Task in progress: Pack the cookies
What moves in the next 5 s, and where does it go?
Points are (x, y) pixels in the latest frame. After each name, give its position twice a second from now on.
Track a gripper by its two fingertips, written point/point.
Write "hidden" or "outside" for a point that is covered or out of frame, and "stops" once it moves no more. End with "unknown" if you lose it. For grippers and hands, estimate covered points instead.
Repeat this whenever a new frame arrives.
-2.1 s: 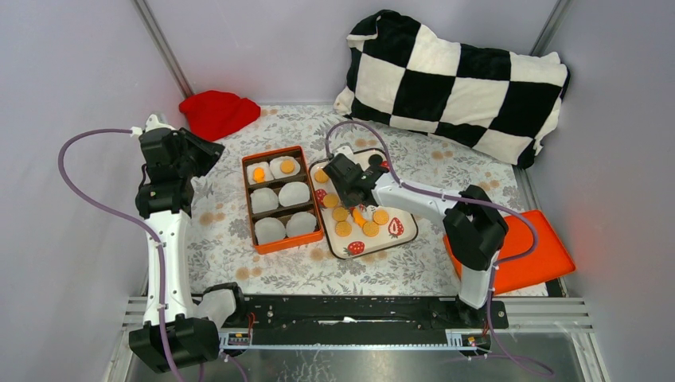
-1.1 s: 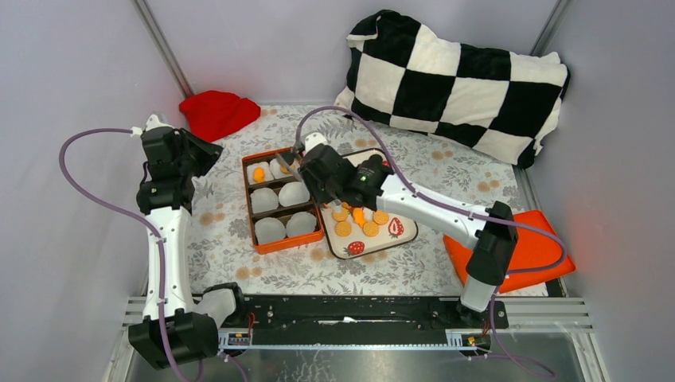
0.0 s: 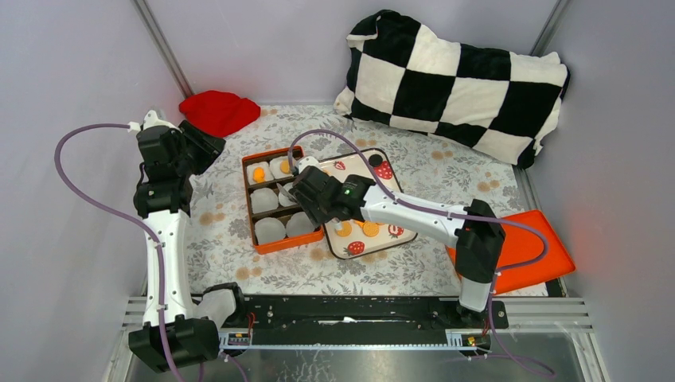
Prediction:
metal tongs: (306, 206) (319, 202) (346, 205) (347, 197) (335, 192) (332, 190) (315, 182) (286, 222) (278, 215) (277, 217) (280, 223)
round golden cookie: hidden hidden (321, 176) (320, 168) (317, 165) (318, 169) (300, 160) (263, 208) (258, 198) hidden (265, 205)
robot's right gripper: (315, 216)/(328, 206) (331, 202)/(343, 195) (352, 220)/(364, 213) (349, 209)/(361, 203) (337, 207)/(351, 200) (335, 203)/(344, 199) (327, 194)/(337, 188) (291, 236)/(300, 229) (286, 226)/(294, 219) (286, 226)/(297, 215) (289, 228)/(308, 211)

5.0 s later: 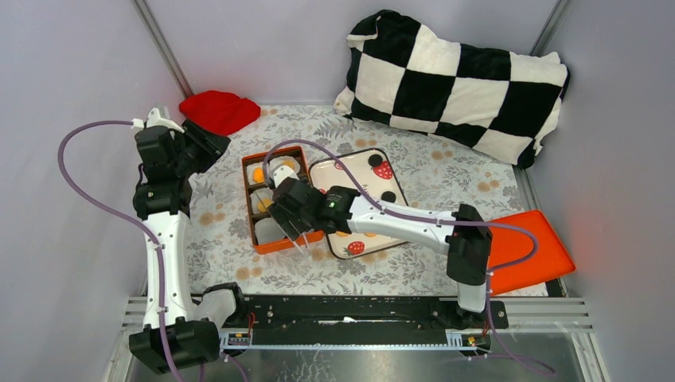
metal tongs: (281, 223) (275, 223) (282, 219) (280, 210) (306, 212) (335, 214) (344, 226) (348, 229) (350, 229) (350, 225) (336, 213)
round golden cookie: hidden (332, 199) hidden hidden hidden hidden hidden hidden hidden (331, 197) (318, 191)
robot's left gripper: (219, 146)/(227, 138) (221, 151)/(230, 142) (223, 152)/(232, 143) (224, 152)/(232, 144) (226, 153)/(235, 145) (231, 151)/(240, 143) stops
robot's right gripper: (290, 226)/(308, 209) (289, 244)/(305, 229) (294, 235)/(300, 230) (292, 222)/(298, 216) (312, 226)/(319, 220) (355, 233)/(366, 226) (355, 239)/(367, 233) (351, 236)/(363, 230) (356, 243)/(366, 237) (354, 240)/(364, 235) (347, 221)/(357, 216)

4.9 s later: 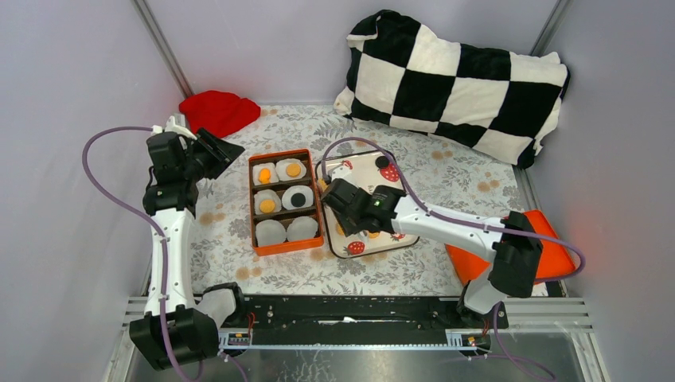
metal tongs: (342, 208) (313, 234) (322, 244) (324, 236) (345, 222) (360, 241) (361, 258) (349, 249) (310, 241) (288, 242) (289, 237)
round golden cookie: (324, 186) (293, 210) (299, 225) (302, 226) (304, 227) (304, 227) (304, 227) (304, 227) hidden hidden hidden
round golden cookie: (344, 229) hidden hidden hidden (344, 229) (344, 229) (343, 228) (331, 223) (288, 221) (266, 228) (268, 233)
robot's right gripper: (347, 224)/(357, 219) (330, 250)/(339, 243) (335, 262)/(343, 254) (334, 260)/(345, 250) (359, 235)/(370, 229) (369, 267)/(380, 260) (366, 276)/(378, 270) (363, 263)/(371, 259) (321, 245)/(329, 238) (303, 259)/(310, 252) (304, 251)/(307, 248)

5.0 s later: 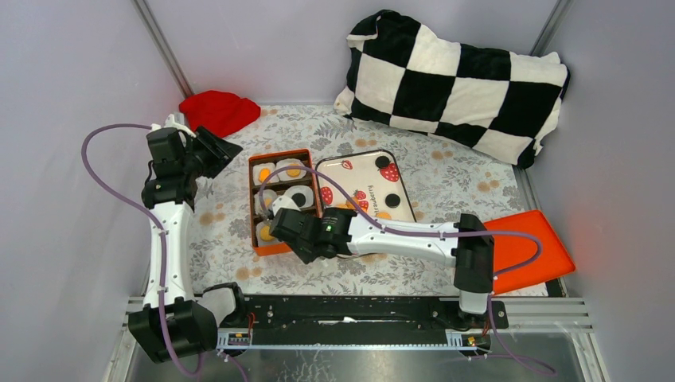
orange lid: (509, 252) (509, 252) (509, 252) (509, 252) (509, 252) (508, 254) (504, 256) (497, 261) (461, 218) (412, 201) (385, 191)
metal tongs: (289, 237) (354, 202) (411, 187) (433, 190) (439, 186) (441, 185) (441, 185) (441, 185) (441, 185) (439, 184) hidden
robot's left gripper: (232, 155)/(240, 146) (239, 154)/(240, 153) (242, 154)/(242, 154) (247, 157)/(247, 157) (259, 158)/(259, 158) (275, 158)/(275, 158) (278, 160)/(278, 160) (293, 161)/(296, 159) (315, 166)/(323, 162) (336, 169)/(346, 164) (340, 181)/(349, 176)
robot's right gripper: (303, 251)/(306, 248) (382, 199)/(387, 198) (425, 197)/(429, 197) (425, 202)/(442, 204) (433, 213)/(451, 216) (437, 243)/(452, 247) (436, 247)/(443, 248) (438, 236)/(438, 236) (416, 202)/(416, 202) (364, 207)/(364, 207) (340, 206)/(340, 206)

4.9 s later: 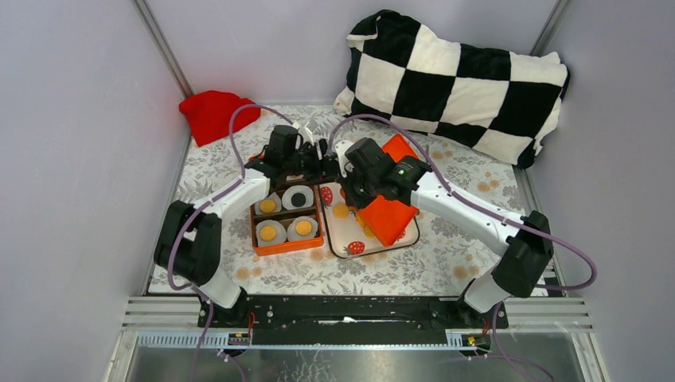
orange compartment box: (286, 202) (286, 202) (286, 202) (286, 202) (286, 202) (286, 202) (286, 202) (286, 201) (290, 201) (301, 197) (320, 183)
orange lid: (388, 190) (377, 194) (362, 195) (358, 192) (357, 183) (353, 176) (352, 174) (359, 149) (365, 150) (379, 146) (393, 143)
strawberry-print tray: (367, 204) (367, 204) (367, 204) (367, 204) (367, 204) (367, 204) (367, 204) (368, 204) (371, 203) (383, 196) (413, 182)
metal tongs: hidden (405, 176) (405, 176) (405, 176) (405, 176) (405, 176) (405, 176) (405, 176) hidden hidden (460, 148)
round black cookie: (297, 199) (297, 199) (297, 199) (297, 199) (297, 199) (297, 199) (297, 199) (298, 199) (303, 197) (312, 191) (328, 175)
round golden cookie: (304, 227) (304, 227) (304, 227) (304, 227) hidden hidden hidden (305, 227) (311, 225) (325, 217) (349, 195)
round golden cookie: (268, 233) (268, 233) (268, 233) (268, 233) (268, 233) (268, 233) (268, 233) (269, 233) (275, 232) (294, 229) hidden
robot's left gripper: (338, 177)/(348, 173) (336, 181)/(346, 176) (332, 178)/(344, 172) (340, 182)/(341, 182) (339, 171)/(340, 170) (335, 171)/(335, 170) (313, 141)/(318, 138) (248, 161)/(248, 161) (241, 231)/(241, 231) (283, 256)/(283, 256) (321, 234)/(321, 234)
robot's right gripper: (348, 203)/(348, 203) (335, 217)/(335, 217) (330, 216)/(330, 216) (321, 220)/(321, 219) (331, 222)/(343, 205) (346, 206)/(354, 198) (355, 198)/(357, 197) (361, 168)/(365, 167) (369, 170)/(373, 168) (383, 158)/(386, 157) (396, 160)/(399, 159)

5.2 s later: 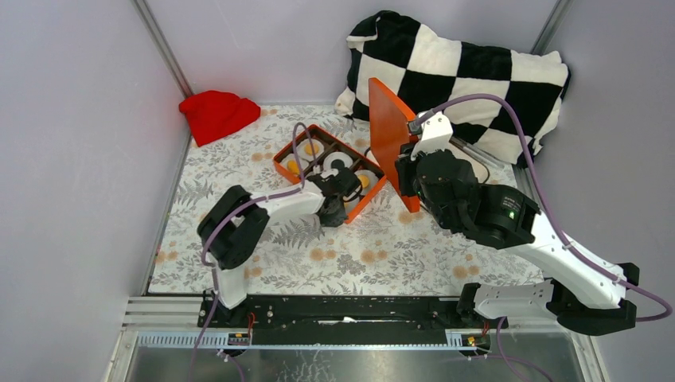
orange compartment box: (330, 173) (333, 172) (330, 177) (330, 177) (330, 177) (327, 179) (310, 190) (301, 202) (300, 202) (300, 187) (302, 170)
orange lid: (395, 144) (392, 146) (385, 150) (384, 155) (384, 159) (384, 159) (386, 159) (388, 161) (402, 153) (394, 164) (388, 169)
round black cookie: (337, 165) hidden (337, 171) (337, 171) (337, 171) (334, 172) (315, 181) (304, 191) hidden hidden hidden
round golden cookie: hidden hidden (313, 186) (313, 186) (313, 186) (311, 188) (301, 204) (296, 218) hidden hidden hidden
round golden cookie: (362, 181) (364, 184) (357, 193) (356, 193) (356, 193) (355, 193) (343, 195) (335, 197) (335, 197) hidden hidden
round golden cookie: hidden hidden (328, 209) (328, 209) (328, 209) (327, 210) (325, 219) (326, 226) (326, 226) hidden hidden
robot's left gripper: (335, 224)/(335, 224) (330, 153)/(330, 153) (290, 149)/(290, 149) (267, 170)/(267, 170) (267, 143)/(267, 143) (280, 161)/(280, 161) (264, 194)/(264, 194) (288, 186)/(288, 186) (307, 236)/(307, 236) (326, 221)/(326, 221) (317, 187)/(317, 187)
robot's right gripper: (397, 161)/(400, 160) (394, 160)/(397, 159) (386, 164)/(389, 163) (384, 168)/(388, 167) (384, 172)/(388, 171) (385, 172)/(389, 171) (387, 169)/(390, 168) (387, 174)/(390, 173) (408, 164)/(411, 163) (396, 185)/(399, 185) (394, 182)/(397, 181)

